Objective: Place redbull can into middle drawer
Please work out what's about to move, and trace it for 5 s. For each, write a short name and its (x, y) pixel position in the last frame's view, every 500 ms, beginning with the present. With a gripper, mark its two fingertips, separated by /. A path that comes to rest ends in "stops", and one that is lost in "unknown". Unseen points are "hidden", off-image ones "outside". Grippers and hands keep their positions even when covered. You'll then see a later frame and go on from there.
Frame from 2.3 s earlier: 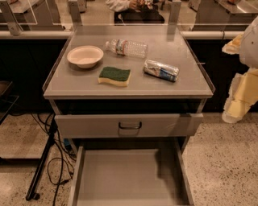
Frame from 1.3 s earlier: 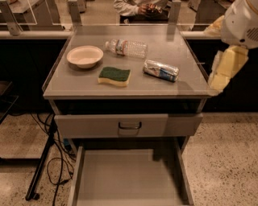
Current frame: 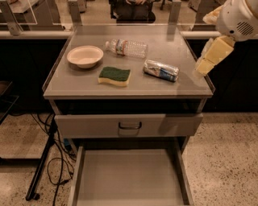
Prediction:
silver and blue Red Bull can: (161, 70) (161, 70) (161, 70) (161, 70) (161, 70) (161, 70) (161, 70) (161, 70) (155, 72) (149, 73) (149, 73)
robot gripper: (196, 76)/(204, 19) (185, 81)/(201, 30) (177, 81)/(195, 35) (169, 78)/(185, 34) (163, 79)/(178, 38) (160, 84)/(175, 46) (157, 92)/(172, 54) (154, 96)/(168, 60) (154, 90)/(164, 66) (155, 85)/(160, 71) (155, 85)/(160, 71)

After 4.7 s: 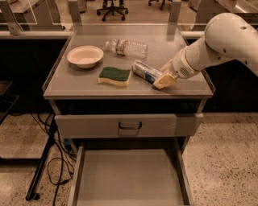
silver and blue Red Bull can: (148, 73) (149, 73) (151, 72) (154, 70) (156, 68) (163, 76) (171, 91) (165, 103) (155, 127) (147, 146) (144, 154)
robot gripper: (155, 85)/(160, 71) (155, 85)/(160, 71) (158, 83)/(163, 69) (162, 81)/(167, 67) (165, 80)/(171, 64) (174, 90)/(178, 71) (181, 106)/(186, 86) (175, 119)/(180, 98) (164, 143)/(168, 123) (155, 161)/(159, 142) (150, 170)/(155, 151)

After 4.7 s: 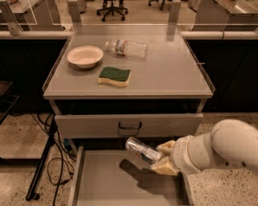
silver and blue Red Bull can: (145, 151) (143, 156) (141, 155) (139, 150) (138, 148) (138, 150) (138, 153) (138, 161) (136, 168) stops
robot gripper: (152, 167)/(157, 148) (149, 171)/(154, 153) (146, 169)/(152, 152) (145, 160)/(149, 146) (144, 157)/(148, 144) (143, 158)/(148, 146) (143, 163)/(148, 150) (143, 172)/(148, 158) (142, 178)/(146, 164) stops

